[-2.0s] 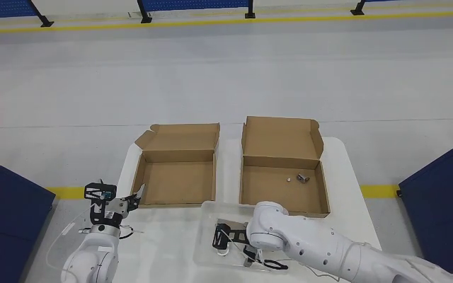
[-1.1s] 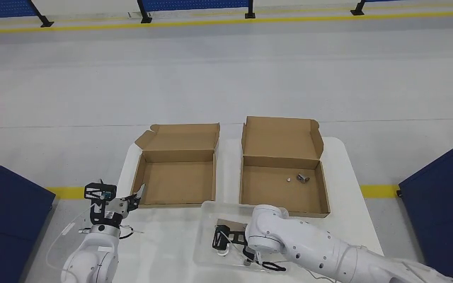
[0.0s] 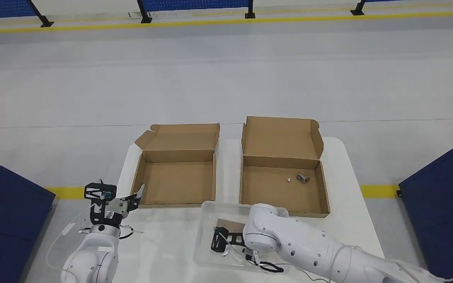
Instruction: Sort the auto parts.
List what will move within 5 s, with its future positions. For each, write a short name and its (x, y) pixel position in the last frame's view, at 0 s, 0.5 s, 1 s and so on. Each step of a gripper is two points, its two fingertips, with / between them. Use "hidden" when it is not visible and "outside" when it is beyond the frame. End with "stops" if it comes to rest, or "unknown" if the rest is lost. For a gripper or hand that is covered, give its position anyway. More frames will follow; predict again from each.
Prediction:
small metal nut: hidden hidden hidden hidden hidden hidden hidden (258, 229) (261, 226) (266, 221) (288, 220)
robot's right gripper: (247, 254)/(248, 247) (247, 251)/(247, 250) (246, 248)/(247, 247) (243, 243)/(243, 242) (252, 244)/(252, 243) (250, 241)/(251, 240) (260, 231)/(260, 230) (260, 229)/(260, 229) (264, 226)/(264, 225) (269, 220)/(268, 220) (297, 216)/(295, 215)

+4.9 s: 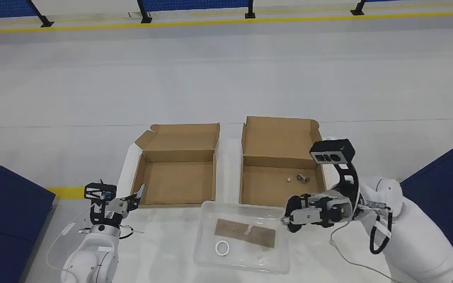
small metal nut: (285, 221) (303, 217) (332, 208) (339, 199) (359, 173) (350, 174) (349, 176) (360, 179) (369, 180) (376, 175) (351, 175)
robot's right gripper: (289, 218)/(287, 218) (307, 214)/(305, 214) (336, 204)/(333, 205) (342, 195)/(339, 196) (360, 171)/(358, 172) (331, 174)/(329, 175) (371, 171)/(368, 172) (373, 173)/(370, 175) (368, 179)/(365, 180) (382, 173)/(379, 174) (357, 172)/(354, 172)

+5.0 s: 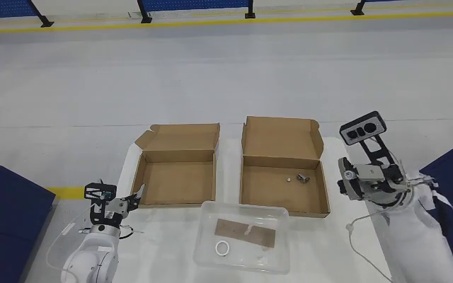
small metal nut: (349, 175) (322, 192) (300, 197) (292, 185) (291, 180) hidden hidden hidden hidden hidden hidden
robot's right gripper: (353, 173)/(350, 173) (308, 198)/(307, 199) (307, 198)/(307, 199) (292, 183)/(293, 183) (292, 181)/(293, 181) (290, 171)/(291, 171) (285, 174)/(286, 174) (282, 181)/(283, 181) (281, 182)/(282, 183) stops

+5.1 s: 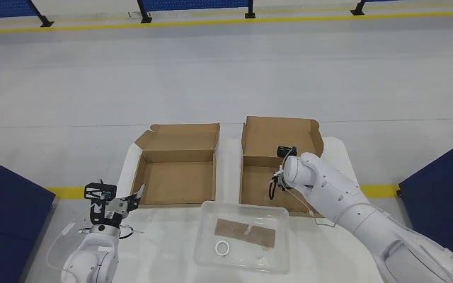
robot's left gripper: (103, 179)/(148, 184) (103, 179)/(148, 184) (103, 179)/(148, 184) (103, 179)/(148, 184) (103, 179)/(148, 184) (103, 179)/(148, 184) (103, 179)/(148, 184) (103, 179)/(148, 184) (123, 184)/(164, 197) (140, 187)/(178, 214) (160, 195)/(190, 234)
robot's right gripper: (280, 184)/(281, 184) (275, 183)/(284, 184) (262, 176)/(295, 183) (264, 180)/(296, 187) (285, 204)/(301, 204) (311, 225)/(304, 216) stops

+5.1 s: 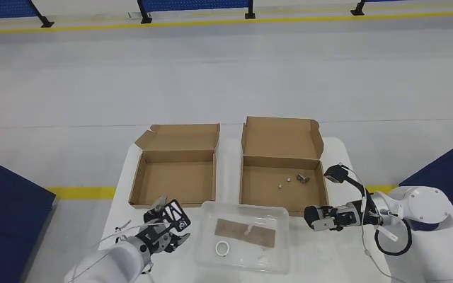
robot's left gripper: (164, 196)/(191, 237) (194, 207)/(211, 256) (216, 214)/(222, 265) (220, 215)/(225, 267) (225, 213)/(227, 262) (226, 215)/(229, 263) (225, 216)/(227, 262) (226, 220)/(227, 266) (225, 219)/(228, 263) (223, 224)/(226, 256) (223, 231)/(224, 251)

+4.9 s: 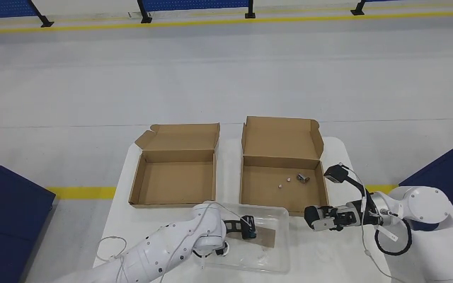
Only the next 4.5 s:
white plastic ring: (222, 248) (222, 248) (224, 245) (224, 245) (225, 245) (231, 244) (236, 244) (240, 241) (242, 236) (243, 232)
robot's left gripper: (222, 230)/(224, 251) (223, 234)/(224, 247) (224, 231)/(225, 240) (224, 231)/(225, 242) (224, 232)/(225, 242) (225, 234)/(225, 235) (233, 236)/(233, 237) (239, 235)/(239, 236) (243, 222)/(243, 224) (247, 224)/(247, 226)

